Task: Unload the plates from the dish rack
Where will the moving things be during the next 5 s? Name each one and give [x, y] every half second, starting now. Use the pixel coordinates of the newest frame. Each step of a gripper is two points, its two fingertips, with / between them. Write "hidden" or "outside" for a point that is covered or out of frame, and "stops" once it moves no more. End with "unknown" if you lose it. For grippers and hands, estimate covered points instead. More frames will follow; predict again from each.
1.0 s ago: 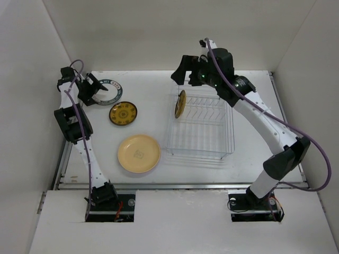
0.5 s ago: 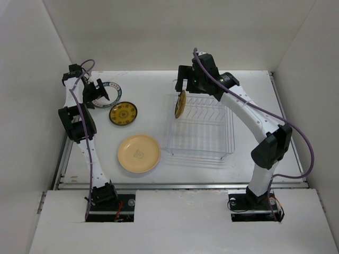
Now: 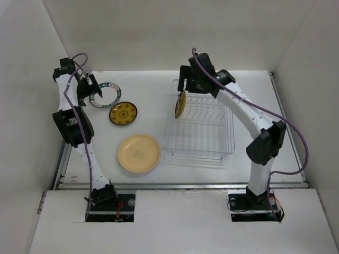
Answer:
yellow patterned plate with dark rim: [181, 104] [181, 104] [186, 89] [168, 93] [154, 100] [147, 100] [126, 109] [122, 114] stops
robot's left gripper: [86, 105]/[102, 96] [79, 100]/[98, 93] [102, 103]/[119, 99] [127, 98]/[140, 97] [138, 102]/[144, 100] [140, 99]/[141, 98] [118, 108]/[119, 107] [115, 116]/[116, 115] [105, 122]/[119, 116] [90, 109]/[108, 104] [32, 119]/[54, 109]
robot's right gripper: [179, 88]/[194, 90] [182, 103]/[184, 103] [194, 90]/[196, 91] [186, 92]/[187, 92] [165, 98]/[165, 98] [159, 98]/[161, 99] [158, 95]/[171, 96] [162, 95]/[177, 96] [164, 94]/[178, 95] [181, 89]/[198, 90] [248, 93]/[269, 103]

